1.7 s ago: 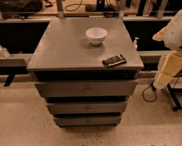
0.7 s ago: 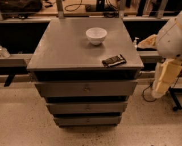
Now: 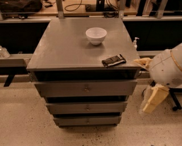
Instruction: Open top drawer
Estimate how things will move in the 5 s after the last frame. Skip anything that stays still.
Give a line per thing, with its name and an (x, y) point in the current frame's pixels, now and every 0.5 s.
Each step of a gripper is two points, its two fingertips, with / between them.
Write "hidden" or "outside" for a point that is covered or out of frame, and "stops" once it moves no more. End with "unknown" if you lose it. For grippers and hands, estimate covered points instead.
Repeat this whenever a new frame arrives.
robot gripper with yellow fingers: (134, 61)/(142, 114) (126, 67)/(137, 118) (121, 70)/(130, 119) (118, 71)/(124, 119) (116, 76)/(126, 120) (116, 82)/(130, 121) (114, 83)/(131, 121) (112, 84)/(129, 120) (109, 84)/(125, 119) (108, 81)/(121, 116) (108, 77)/(118, 109)

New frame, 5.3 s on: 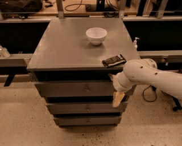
wide gray drawer with knob: (86, 84) (86, 84) (86, 84) (86, 87) stops
robot gripper with yellow fingers: (109, 74)/(115, 107) (107, 74)/(110, 104) (104, 78)/(104, 98) (102, 85)/(102, 96) (102, 77)/(107, 111) (101, 79)/(107, 113) (98, 87)/(108, 118) (100, 95)/(106, 116) (103, 109)/(105, 112) (98, 97)/(106, 115) (97, 85)/(109, 114)

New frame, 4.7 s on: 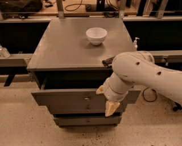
wide gray drawer with knob: (86, 89) (86, 89) (86, 89) (86, 89) (86, 92) (86, 97) stops
robot gripper with yellow fingers: (96, 93)/(106, 116) (97, 80)/(110, 113) (101, 76)/(113, 110) (105, 84)/(112, 108) (108, 95)/(112, 108) (110, 103)/(112, 108) (107, 101)/(109, 105) (103, 97)/(105, 100) (104, 93)/(106, 96) (107, 94)/(109, 96) (109, 100)/(110, 103)

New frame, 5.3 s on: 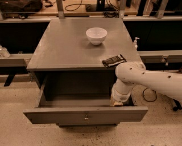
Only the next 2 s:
wide gray drawer with knob: (86, 98) (86, 102) (86, 105) (86, 106) (86, 107)
robot gripper with yellow fingers: (111, 105)/(112, 108) (111, 109)/(112, 111) (110, 113)/(112, 116) (107, 115)/(109, 118) (104, 117)/(107, 119)

